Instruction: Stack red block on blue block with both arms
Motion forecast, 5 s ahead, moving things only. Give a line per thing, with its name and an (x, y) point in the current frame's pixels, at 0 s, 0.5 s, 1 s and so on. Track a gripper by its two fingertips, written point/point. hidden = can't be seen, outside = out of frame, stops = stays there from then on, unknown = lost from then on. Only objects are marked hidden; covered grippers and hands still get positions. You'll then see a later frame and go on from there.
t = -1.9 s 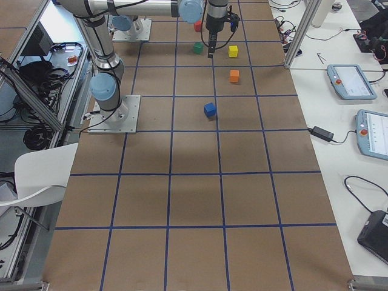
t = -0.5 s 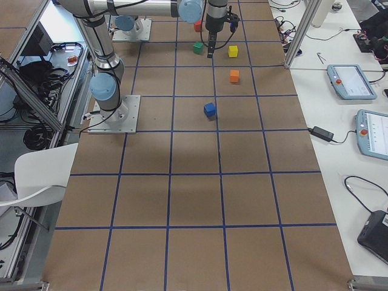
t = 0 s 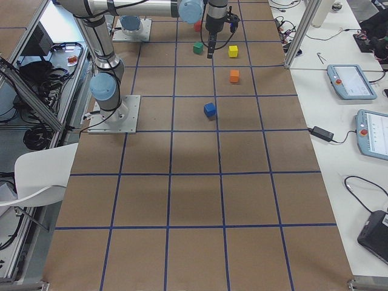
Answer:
red block: (198, 26) (198, 26) (198, 26) hidden hidden hidden (213, 57) (215, 62) stops
robot's left gripper: (203, 3)/(204, 10) (199, 17)/(201, 24) (198, 23)/(199, 29) (201, 22)/(201, 26) (214, 20)/(213, 24) (214, 40)/(213, 44) (213, 55)/(213, 60) (216, 57)/(216, 63) (222, 37)/(221, 45) (217, 3)/(216, 10) outside
robot's right gripper: (211, 46)/(209, 58) (211, 46)/(209, 58) (211, 46)/(209, 58) (211, 47)/(209, 58) (211, 47)/(210, 58) (209, 48)/(208, 60) (209, 48)/(208, 60) (209, 48)/(207, 60) (210, 50)/(208, 62) (215, 51)/(214, 63) (225, 52)/(225, 64)

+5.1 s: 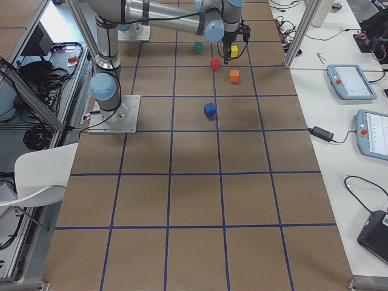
red block: (215, 64) (215, 64) (215, 64) (215, 64) (215, 64) (215, 64) (216, 62) (218, 59) (218, 64) (217, 73) (217, 83)
robot's right gripper: (225, 52)/(226, 63) (224, 49)/(224, 60) (221, 52)/(221, 62) (219, 54)/(221, 64) (214, 58)/(217, 68) (216, 58)/(219, 68) (217, 61)/(219, 68) (218, 57)/(220, 63) (224, 57)/(225, 64) (223, 66)/(225, 73) (218, 79)/(221, 87)

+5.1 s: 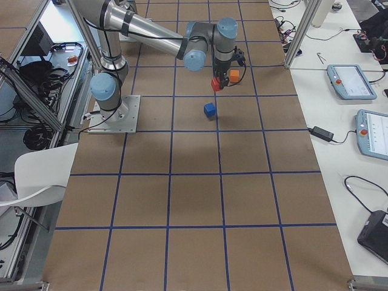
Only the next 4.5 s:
red block: (216, 84) (216, 93) (214, 98) (212, 100) (211, 102) stops
robot's right gripper: (218, 81)/(221, 89) (217, 90)/(221, 98) (215, 95)/(219, 102) (213, 97)/(217, 105) (212, 100)/(215, 107) (211, 100)/(214, 107) (210, 97)/(215, 108) (213, 93)/(218, 106) (215, 73)/(217, 87) (212, 53)/(212, 66)

